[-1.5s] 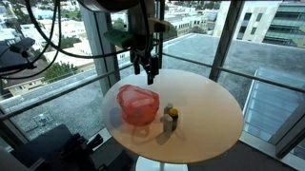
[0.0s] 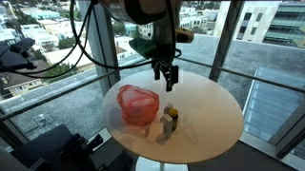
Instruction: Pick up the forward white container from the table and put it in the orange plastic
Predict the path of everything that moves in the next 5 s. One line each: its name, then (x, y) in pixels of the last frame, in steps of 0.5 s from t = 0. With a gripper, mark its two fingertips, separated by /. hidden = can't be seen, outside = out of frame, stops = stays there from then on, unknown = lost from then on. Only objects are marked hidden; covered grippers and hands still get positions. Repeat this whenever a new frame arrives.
tall white container: (167, 124) (167, 124) (167, 124) (167, 124) (167, 124) (167, 124) (168, 124) (168, 124) (168, 124) (166, 112) (163, 99)
gripper: (168, 91)/(157, 80) (179, 104)/(167, 93) (178, 107)/(166, 95) (176, 116)/(164, 104) (175, 123)/(164, 111) (173, 125)/(162, 113) (173, 126)/(162, 114) (173, 125)/(166, 117) (173, 124)/(167, 117) (171, 113)/(164, 107) (168, 95)/(161, 90)

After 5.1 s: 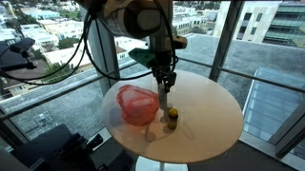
tall white container: (163, 97) (157, 93) (152, 88) (147, 85) (144, 88) (144, 93) (146, 100) (148, 105) (148, 108) stops
gripper: (167, 93)/(161, 88) (157, 81)/(151, 77) (153, 78)/(147, 74) (151, 81)/(145, 77) (148, 84)/(142, 81) (148, 89)/(142, 86) (151, 96)/(146, 92) (153, 102)/(147, 98) (152, 106)/(147, 102) stops

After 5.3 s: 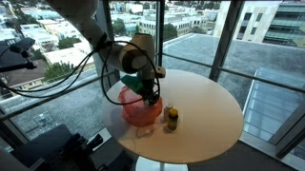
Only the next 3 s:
gripper: (151, 108)/(146, 104) (153, 109)/(144, 101) (154, 105)/(144, 98) (150, 100)/(140, 92) (147, 94)/(137, 87) (146, 86)/(135, 78) (142, 78)/(130, 70)

